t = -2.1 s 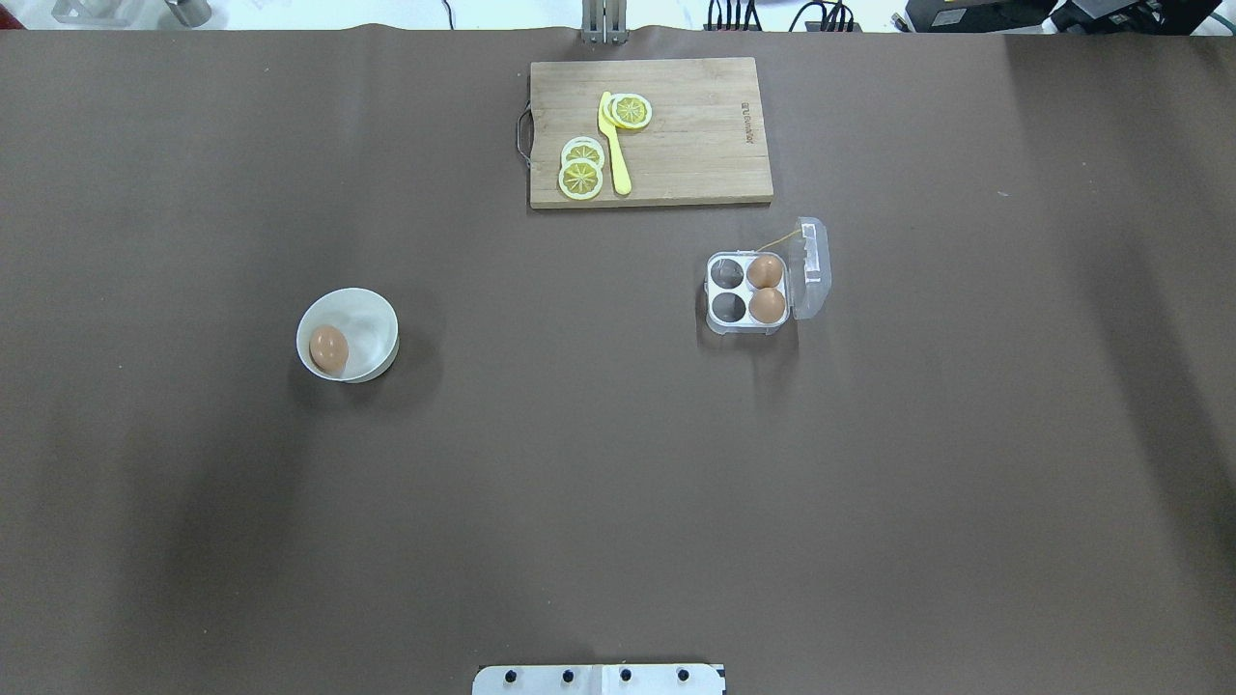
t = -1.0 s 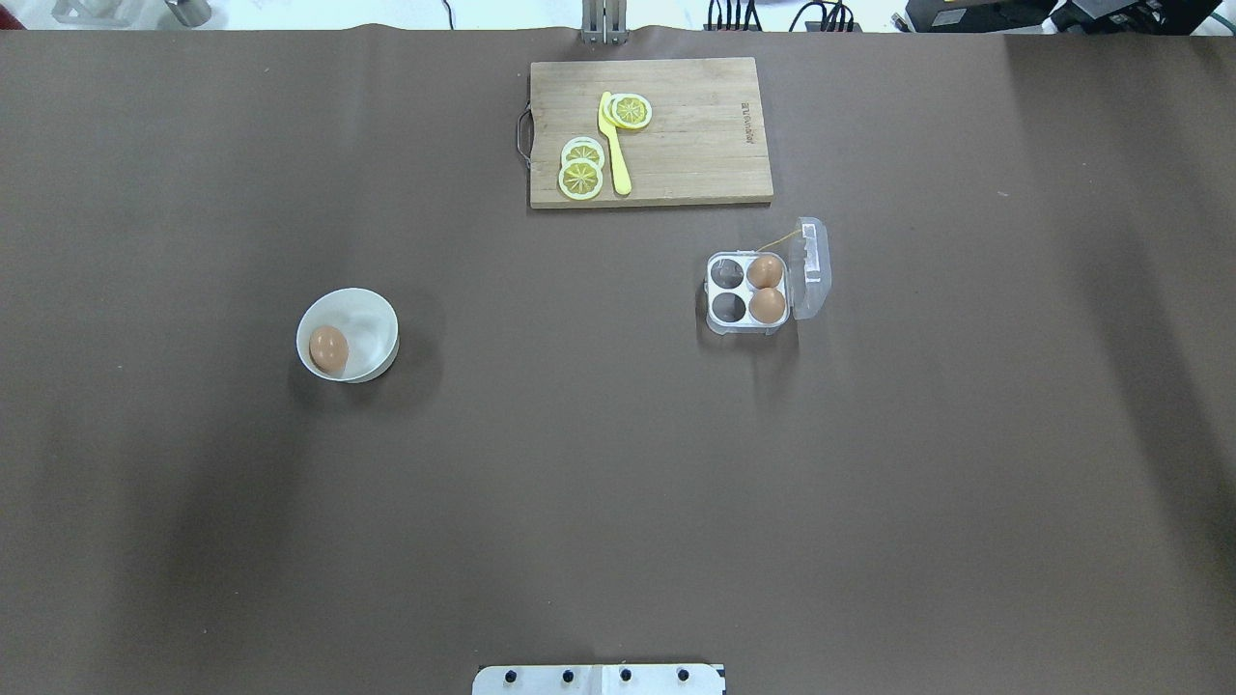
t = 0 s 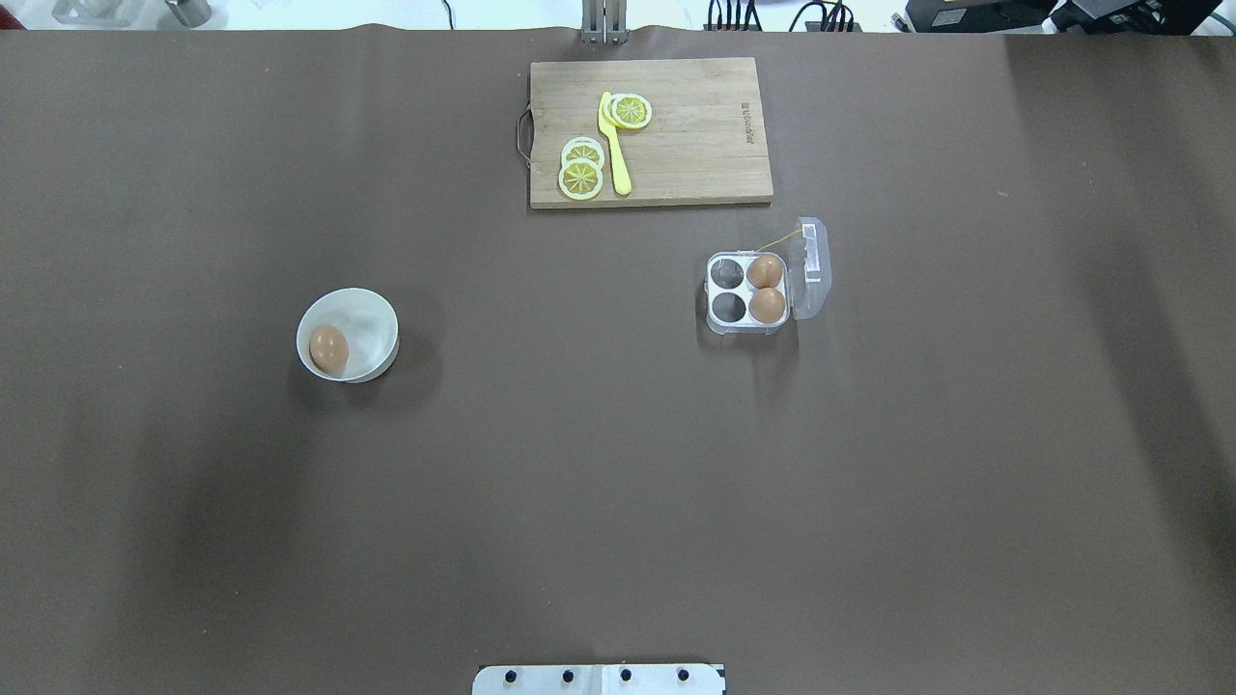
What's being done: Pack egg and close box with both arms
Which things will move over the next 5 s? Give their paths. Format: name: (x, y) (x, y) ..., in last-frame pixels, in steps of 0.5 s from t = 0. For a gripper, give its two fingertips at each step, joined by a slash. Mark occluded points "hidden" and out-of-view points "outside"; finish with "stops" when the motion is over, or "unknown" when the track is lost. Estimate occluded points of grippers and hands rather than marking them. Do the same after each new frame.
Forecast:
robot's left gripper: outside outside outside (118, 226)/(195, 206) (271, 284)/(350, 274) (311, 312)/(382, 306) (313, 322)/(372, 319) (312, 325)/(369, 324) (316, 336)/(373, 335) stops

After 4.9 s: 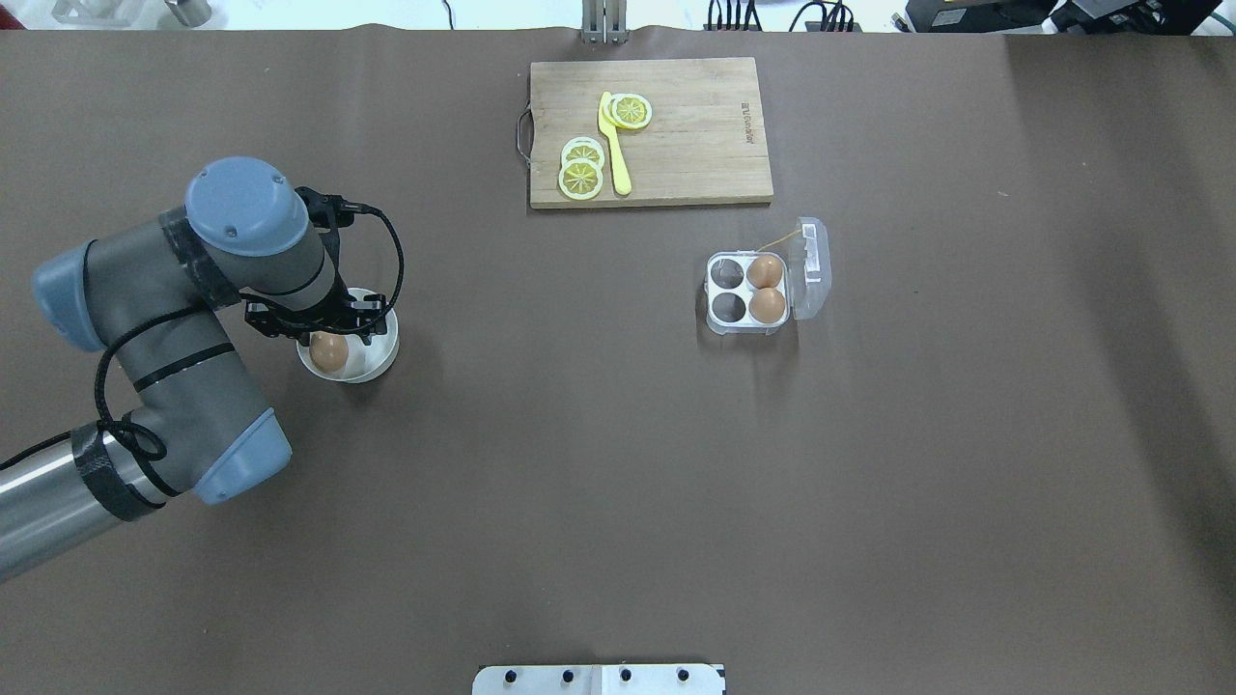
brown egg: (328, 349) (333, 355) (336, 357) (340, 359) (343, 359) (345, 356) (338, 329) (353, 277) (469, 254) (600, 271) (694, 281)
robot's left gripper: (311, 341)/(368, 340) (316, 350)/(372, 349) (319, 354)/(374, 354) (324, 362)/(375, 362) (330, 364)/(370, 365) (332, 364)/(369, 364) (323, 338)/(362, 337) (333, 280)/(374, 278) (465, 251)/(504, 249) (595, 290)/(634, 291) (682, 281)/(720, 281)

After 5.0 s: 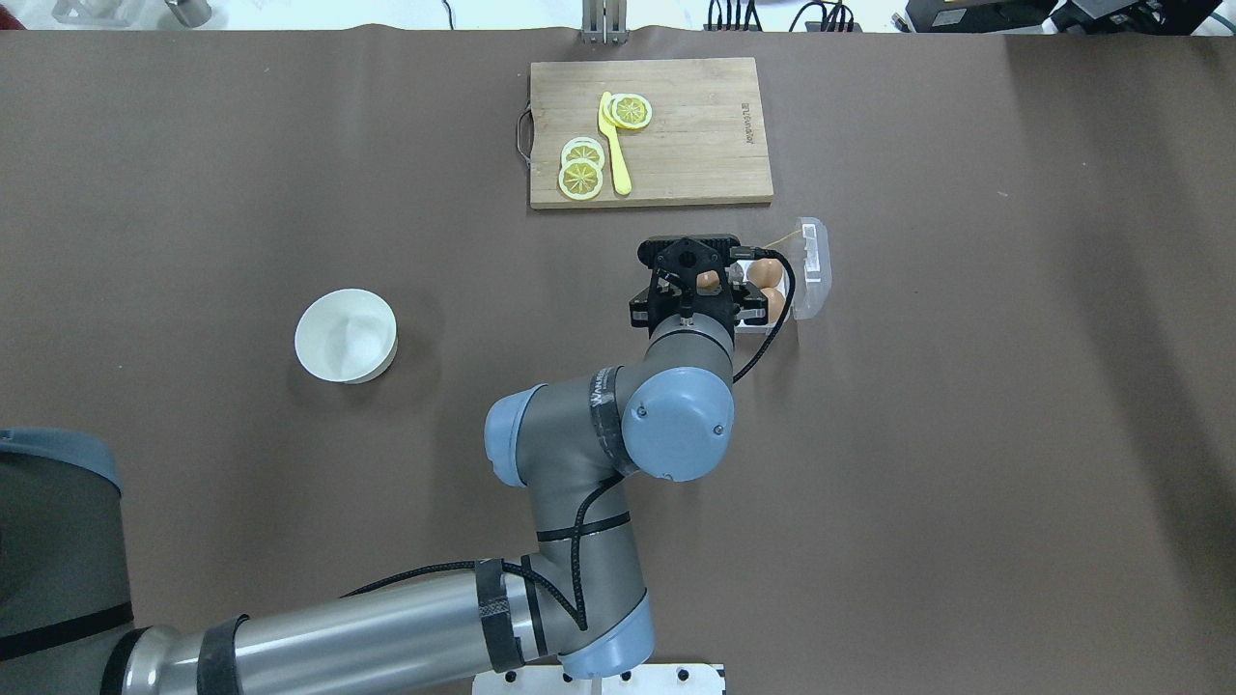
brown egg: (703, 282) (722, 278) hidden hidden (728, 270) (726, 268) (726, 268) hidden (726, 268) stops
robot's left gripper: (686, 281)/(724, 280) (701, 275)/(738, 275) (702, 275)/(739, 275) (708, 271)/(744, 271) (709, 269)/(745, 269) (709, 267)/(753, 266) (699, 268)/(763, 267) (701, 242)/(768, 239) (645, 209)/(691, 208) (551, 130)/(553, 130) (351, 69)/(414, 65)
robot's right gripper: outside outside outside outside outside outside outside outside outside outside (1098, 172)/(1170, 181)

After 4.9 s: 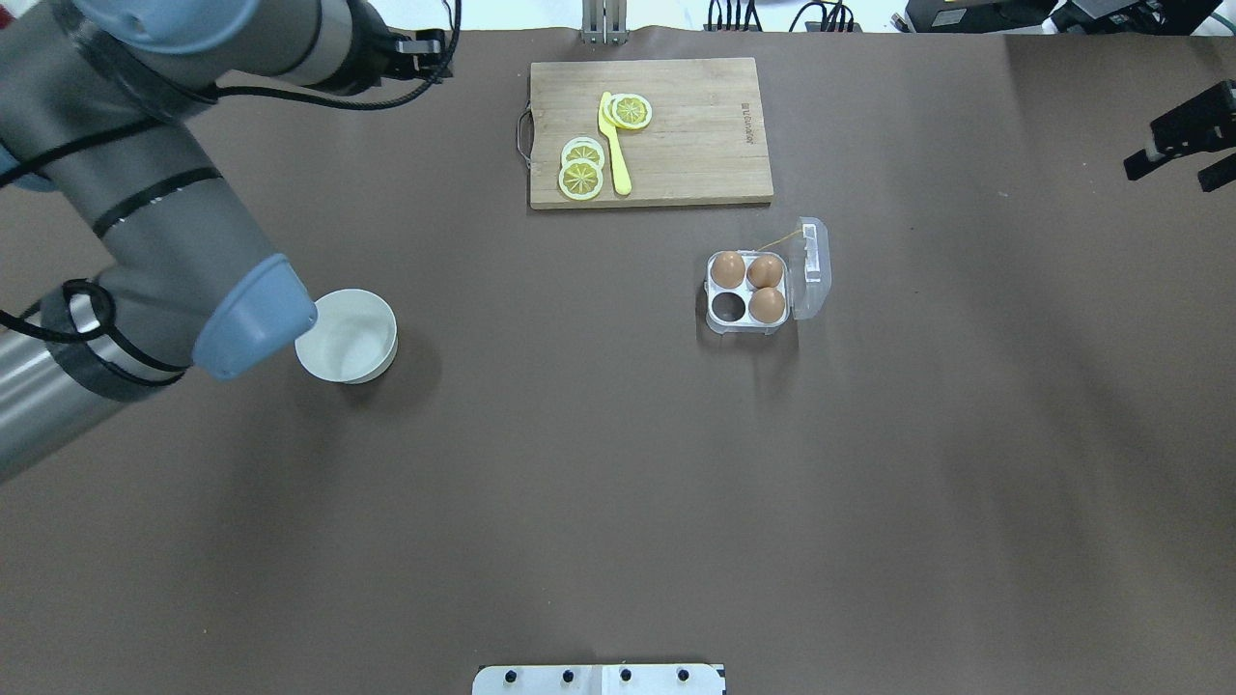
robot's left gripper: (388, 78)/(434, 76) (208, 20)/(298, 11) outside outside outside outside outside outside outside outside/(78, 36) outside
robot's right gripper: (1132, 174)/(1204, 182) (969, 212)/(1033, 217) (915, 261)/(936, 262) (883, 261)/(883, 261) (857, 266)/(857, 266) (820, 266)/(820, 266) (782, 259)/(782, 259) (761, 249)/(761, 249) (799, 168)/(822, 176) (1001, 77)/(1076, 83) (1217, 122)/outside

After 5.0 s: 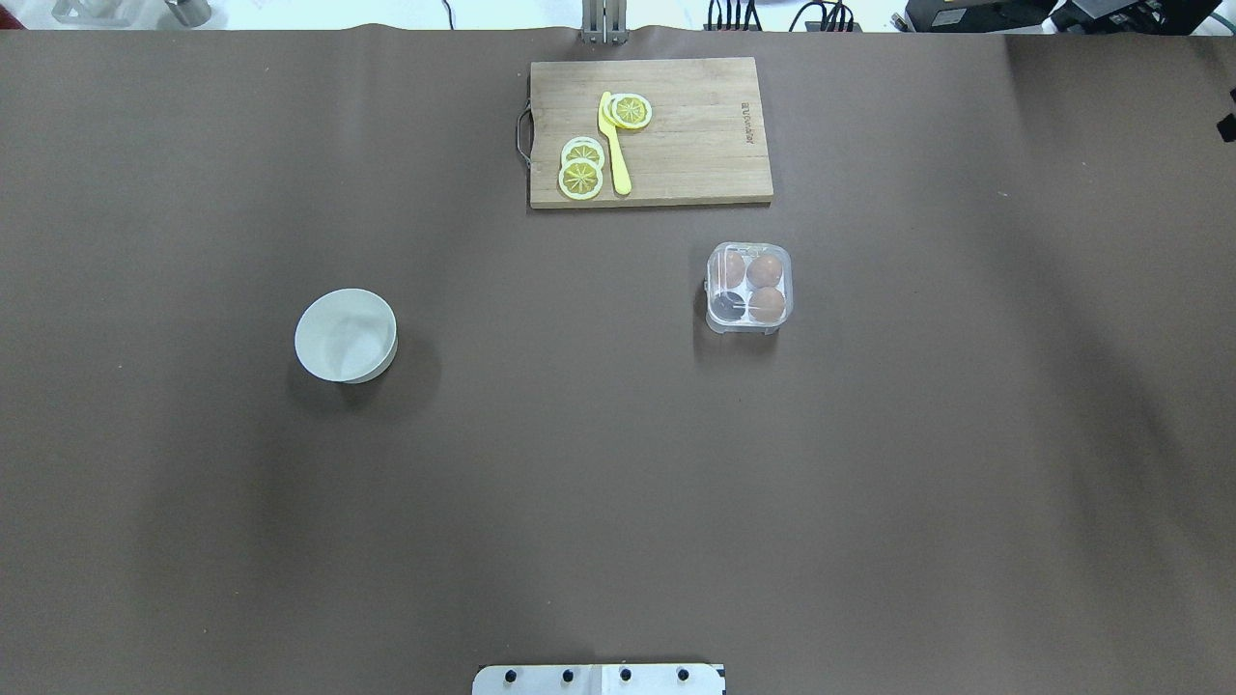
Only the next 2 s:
robot's right gripper: (1231, 135)/outside outside outside stops

